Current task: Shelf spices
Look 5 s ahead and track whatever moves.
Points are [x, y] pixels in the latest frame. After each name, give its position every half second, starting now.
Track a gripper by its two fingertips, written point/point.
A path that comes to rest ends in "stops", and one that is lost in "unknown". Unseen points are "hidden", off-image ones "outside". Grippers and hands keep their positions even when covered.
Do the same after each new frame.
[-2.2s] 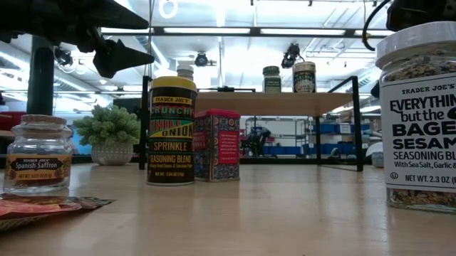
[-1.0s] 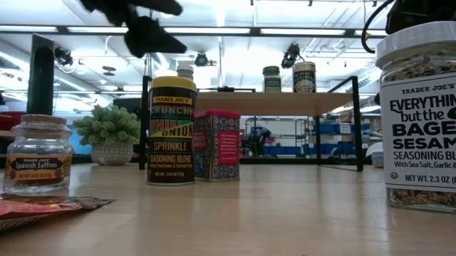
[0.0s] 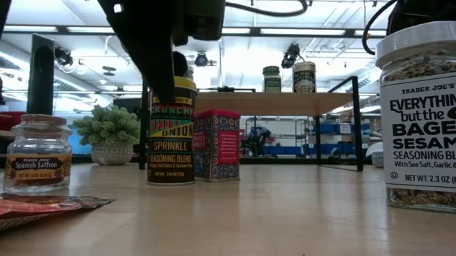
yellow-lidded chili onion seasoning can: [172, 131] [172, 131] [169, 127] [190, 76] [209, 42] [229, 64] [258, 65] [272, 63] [272, 72] [271, 75] [271, 75]
robot's left gripper: [177, 123]/[169, 106] [178, 123]/[175, 110] [176, 119]/[174, 106] [204, 23]/[201, 6] [206, 42]/[207, 34] [227, 66]/[228, 60] [256, 68]/[259, 62] [269, 59]/[272, 52] [270, 69]/[274, 63] [267, 73]/[272, 68] [268, 73]/[272, 67]
robot's right gripper: [383, 105]/[383, 106] [373, 108]/[373, 108] [376, 109]/[376, 109] [376, 109]/[376, 109] [376, 108]/[376, 108] [368, 108]/[368, 108] [368, 107]/[368, 107] stops

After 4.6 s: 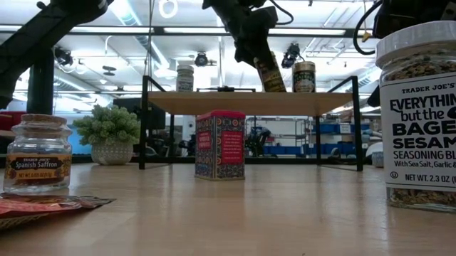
robot's left gripper: [268, 73]/[272, 68] [267, 73]/[272, 67] [267, 74]/[273, 66] [256, 54]/[261, 44] [242, 37]/[243, 36] [227, 12]/[227, 11] [160, 43]/[160, 43] [115, 88]/[115, 88] [116, 93]/[116, 93] [122, 89]/[122, 89] [126, 87]/[126, 87]
robot's right gripper: [369, 104]/[369, 105] [369, 104]/[369, 104] [369, 104]/[369, 104] [369, 104]/[369, 104] [369, 101]/[369, 101] [385, 97]/[385, 97] [389, 92]/[389, 92] [364, 94]/[364, 95] [346, 98]/[346, 98] [346, 98]/[346, 98] [303, 59]/[305, 69]

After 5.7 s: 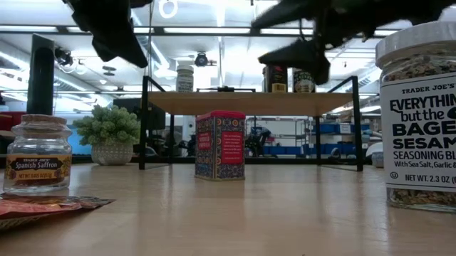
robot's left gripper: [146, 67]/[146, 66] [138, 91]/[137, 90] [120, 72]/[119, 70] stops
robot's right gripper: [251, 27]/[257, 60] [223, 65]/[244, 81] [220, 108]/[244, 114] [197, 92]/[220, 104] [184, 80]/[210, 101] [159, 65]/[187, 90] [155, 61]/[187, 91] [204, 100]/[240, 113] [203, 117]/[242, 130] [212, 117]/[226, 122] [216, 111]/[221, 113]

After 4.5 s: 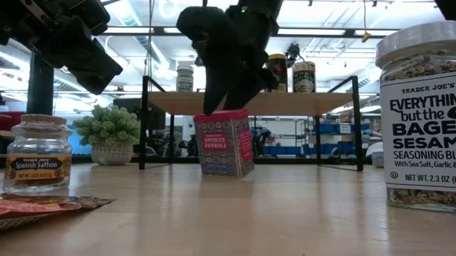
red patterned smoked paprika tin: [224, 144] [225, 142] [224, 148] [220, 159] stops
corked glass saffron jar: [39, 156] [39, 156] [39, 156] [39, 156] [39, 156] [39, 156] [39, 156] [39, 156] [38, 156] [38, 156] [72, 118]
robot's right gripper: [211, 117]/[226, 123] [216, 111]/[221, 113] [212, 102]/[212, 102] [205, 82]/[205, 83] [180, 71]/[181, 71] [132, 57]/[136, 62] [106, 58]/[127, 86] [44, 124]/[84, 141] [7, 136]/[57, 145] [8, 133]/[57, 142] [22, 132]/[49, 137]

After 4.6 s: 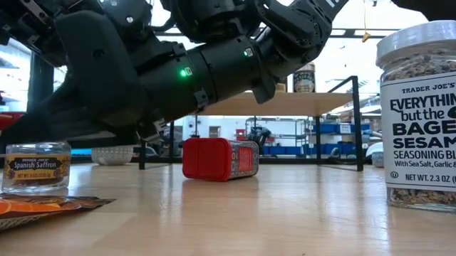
corked glass saffron jar: [38, 156] [84, 104] [158, 57] [309, 37] [329, 58] [310, 81] [311, 84] stops
robot's right gripper: [11, 133]/[55, 141] [23, 113]/[49, 122] [148, 29]/[158, 48] [314, 24]/[316, 35] [319, 46]/[325, 54] [302, 77]/[308, 81] [305, 76]/[312, 80] [307, 73]/[315, 76] [308, 56]/[315, 62] [312, 34]/[319, 43] [317, 19]/[320, 30]

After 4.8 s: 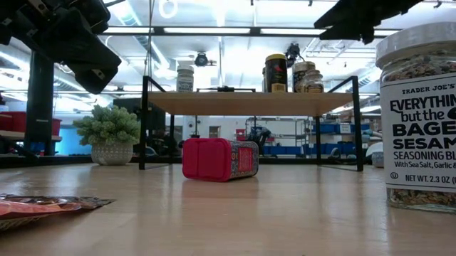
white-lidded bagel sesame seasoning jar: [434, 117] [434, 117] [434, 117] [434, 117] [434, 117] [434, 117] [434, 117] [434, 117] [434, 117] [434, 117] [373, 123]
robot's left gripper: [118, 63]/[117, 61] [118, 63]/[117, 61] [118, 63]/[117, 61] [118, 63]/[117, 61] [118, 63]/[117, 61] [126, 44]/[125, 43] [129, 34]/[128, 32] [129, 34]/[128, 32] [129, 34]/[128, 32] [131, 25]/[130, 23] [133, 20]/[132, 18]
robot's right gripper: [314, 25]/[319, 36] [320, 24]/[320, 25] [324, 25]/[324, 25] [409, 55]/[409, 55] outside outside outside outside [455, 87]/[455, 88] outside [411, 72]/[411, 72]

